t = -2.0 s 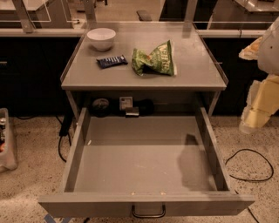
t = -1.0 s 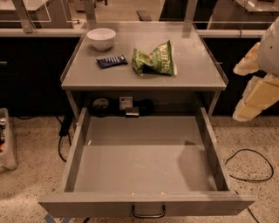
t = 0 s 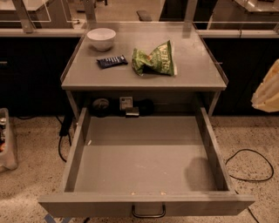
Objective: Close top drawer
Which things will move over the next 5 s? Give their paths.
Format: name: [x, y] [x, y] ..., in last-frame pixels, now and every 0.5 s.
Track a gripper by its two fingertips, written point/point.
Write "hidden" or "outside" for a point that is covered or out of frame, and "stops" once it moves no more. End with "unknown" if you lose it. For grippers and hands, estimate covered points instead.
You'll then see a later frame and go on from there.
robot gripper with yellow fingers: [252, 101]/[254, 106] [258, 120]/[259, 127] [263, 139]/[265, 147] [268, 148]/[270, 154] outside outside [255, 199]/[260, 208] [236, 213]/[242, 219] [228, 219]/[235, 221] [214, 216]/[220, 221] [205, 215]/[212, 221]

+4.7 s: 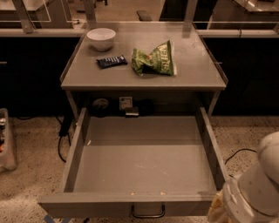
grey drawer with metal handle: [145, 157] [145, 157] [145, 157] [145, 157] [145, 157] [145, 157] [145, 156] [145, 148] [145, 142] [145, 140] [145, 135]
robot gripper with yellow fingers: [209, 215]/[216, 221] [203, 215]/[210, 221] [197, 217]/[206, 221] [193, 218]/[202, 221] [189, 217]/[198, 221] [189, 216]/[198, 221] [189, 216]/[198, 221] [184, 199]/[209, 221] [181, 185]/[213, 221] [178, 182]/[210, 221] [176, 174]/[206, 221]

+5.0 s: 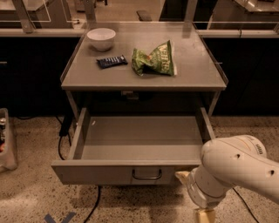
grey drawer with metal handle: [145, 135] [145, 130] [144, 125] [144, 122] [144, 118] [144, 114] [144, 111] [144, 108] [143, 104] [143, 100] [143, 99]
robot gripper with yellow fingers: [176, 174]/[206, 221] [172, 167]/[201, 219] [169, 160]/[196, 216] [168, 156]/[194, 210] [168, 150]/[192, 203] [167, 143]/[190, 194] [166, 136]/[188, 185] [164, 134]/[186, 181] [162, 129]/[183, 174] [154, 124]/[176, 163] [153, 122]/[175, 160]

